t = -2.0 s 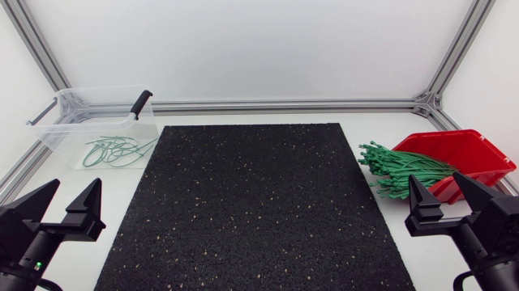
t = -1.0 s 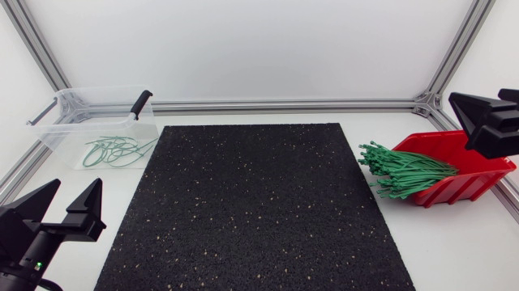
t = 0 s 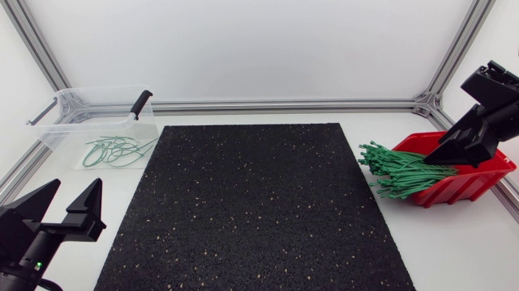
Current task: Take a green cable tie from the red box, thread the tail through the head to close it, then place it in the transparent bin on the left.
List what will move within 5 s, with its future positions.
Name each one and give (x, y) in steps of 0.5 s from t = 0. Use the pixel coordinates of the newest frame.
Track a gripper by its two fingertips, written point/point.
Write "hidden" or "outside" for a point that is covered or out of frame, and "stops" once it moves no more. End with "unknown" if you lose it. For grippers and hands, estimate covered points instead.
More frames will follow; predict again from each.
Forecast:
green cable tie: (423, 183) (423, 183) (423, 183) (423, 183) hidden hidden hidden (427, 190) (431, 194) (421, 193) (427, 187)
robot's right gripper: (420, 164)/(436, 143) (430, 227)/(422, 194) (434, 236)/(418, 201) (416, 222)/(405, 195) (404, 219)/(396, 198) (399, 212)/(393, 192) (402, 207)/(398, 192) (406, 217)/(402, 204) (404, 218)/(401, 208) (389, 209)/(387, 203) (385, 194)/(385, 193)

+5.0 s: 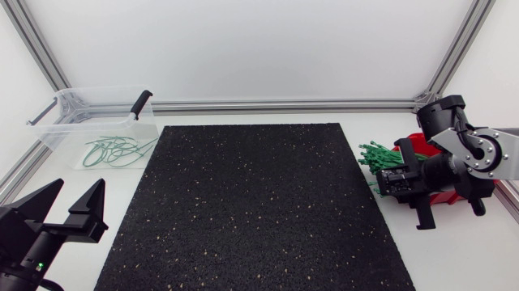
green cable tie: (427, 187) (445, 154) (441, 134) (405, 126) (358, 120) (296, 193) (279, 201) (278, 201) (277, 201) (277, 200) (273, 196)
robot's left gripper: (65, 180)/(108, 181) (65, 180)/(109, 181) (64, 180)/(108, 181) (64, 180)/(108, 181) (64, 181)/(108, 181) (64, 181)/(108, 181) (64, 181)/(108, 181) (55, 165)/(101, 167) (57, 104)/(91, 97) (162, 138)/(180, 136) (220, 154)/(226, 161)
robot's right gripper: (385, 194)/(385, 193) (396, 145)/(396, 145) (409, 104)/(409, 104) (378, 60)/(378, 60) (338, 22)/(338, 22) (276, 113)/(276, 113) (258, 123)/(258, 123) (258, 124)/(258, 124) (259, 118)/(259, 118) (260, 120)/(260, 120) (260, 115)/(260, 115)

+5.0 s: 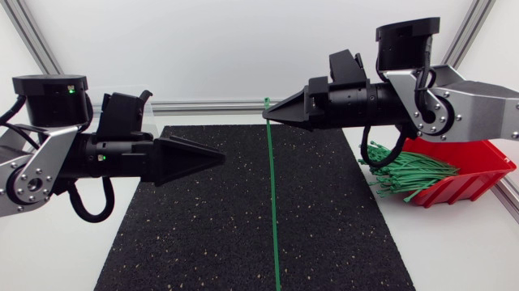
green cable tie: (273, 196) (274, 200) (273, 200) (273, 201) (272, 199) (272, 196) (265, 190) (263, 177) (260, 170) (263, 176) (265, 183)
robot's left gripper: (220, 154)/(226, 161) (255, 151)/(261, 153) (267, 151)/(273, 152) (270, 145)/(274, 145) (274, 147)/(275, 147) (274, 146)/(274, 146) (263, 137)/(264, 137) (260, 122)/(260, 122) (260, 122)/(260, 122) (266, 127)/(266, 127) (267, 128)/(267, 128)
robot's right gripper: (260, 115)/(260, 115) (258, 118)/(258, 118) (259, 117)/(259, 117) (261, 115)/(261, 115) (258, 117)/(258, 117) (258, 116)/(260, 119) (260, 132)/(265, 139) (251, 154)/(256, 156) (253, 152)/(256, 153) (255, 144)/(257, 144) (256, 142)/(257, 142)

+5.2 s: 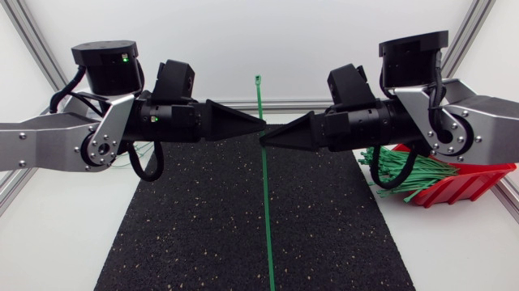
green cable tie: (266, 185) (266, 185) (266, 185) (266, 186) (266, 187) (266, 187) (265, 188) (255, 188) (238, 186) (227, 186) (223, 191)
robot's left gripper: (266, 128)/(267, 127) (260, 104)/(263, 100) (261, 97)/(264, 93) (260, 94)/(261, 92) (259, 93)/(261, 91) (260, 93)/(260, 91) (261, 96)/(261, 96) (250, 101)/(250, 100) (230, 91)/(231, 90) (223, 109)/(223, 109) (218, 107)/(218, 107)
robot's right gripper: (257, 142)/(257, 142) (256, 142)/(256, 142) (256, 142)/(256, 142) (256, 144)/(256, 144) (256, 144)/(256, 144) (256, 143)/(256, 143) (256, 144)/(256, 144) (255, 148)/(259, 149) (266, 170)/(281, 158) (252, 181)/(271, 135) (240, 179)/(246, 132)

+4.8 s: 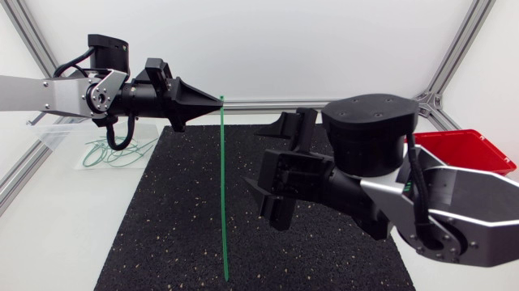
green cable tie: (223, 188) (224, 196) (225, 199) (228, 205) stops
robot's left gripper: (224, 107)/(224, 107) (218, 108)/(218, 107) (226, 122)/(226, 121) (230, 125)/(230, 124) (231, 126)/(231, 126) (230, 131)/(230, 131) stops
robot's right gripper: (241, 180)/(254, 132) (232, 194)/(228, 156) (239, 208)/(224, 202) (237, 229)/(217, 222) (234, 242)/(213, 236) (233, 253)/(212, 245) (230, 259)/(209, 251) (230, 262)/(220, 256) (229, 260)/(223, 256) stops

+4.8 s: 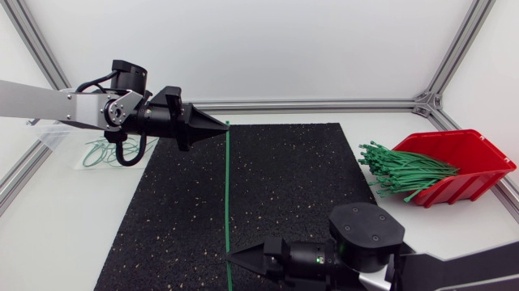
green cable tie: (227, 209) (228, 201) (230, 195) (239, 172) (247, 167) (254, 158) (247, 160) (246, 160) (258, 154) (266, 148) (266, 148)
robot's left gripper: (230, 131)/(230, 131) (230, 132)/(230, 131) (234, 136)/(234, 136) (241, 141)/(241, 141) (241, 144)/(241, 144) (244, 150)/(245, 150) (244, 149)/(244, 149) (249, 152)/(249, 151) (251, 142)/(251, 142) (261, 120)/(261, 120) (260, 123)/(260, 123)
robot's right gripper: (227, 257)/(225, 256) (218, 251)/(218, 250) (223, 252)/(223, 252) (238, 195)/(238, 195) (247, 174)/(247, 174) (253, 160)/(253, 160) (240, 158)/(240, 158) (237, 150)/(237, 150) (252, 145)/(252, 145) (258, 135)/(258, 135) (259, 147)/(259, 147)

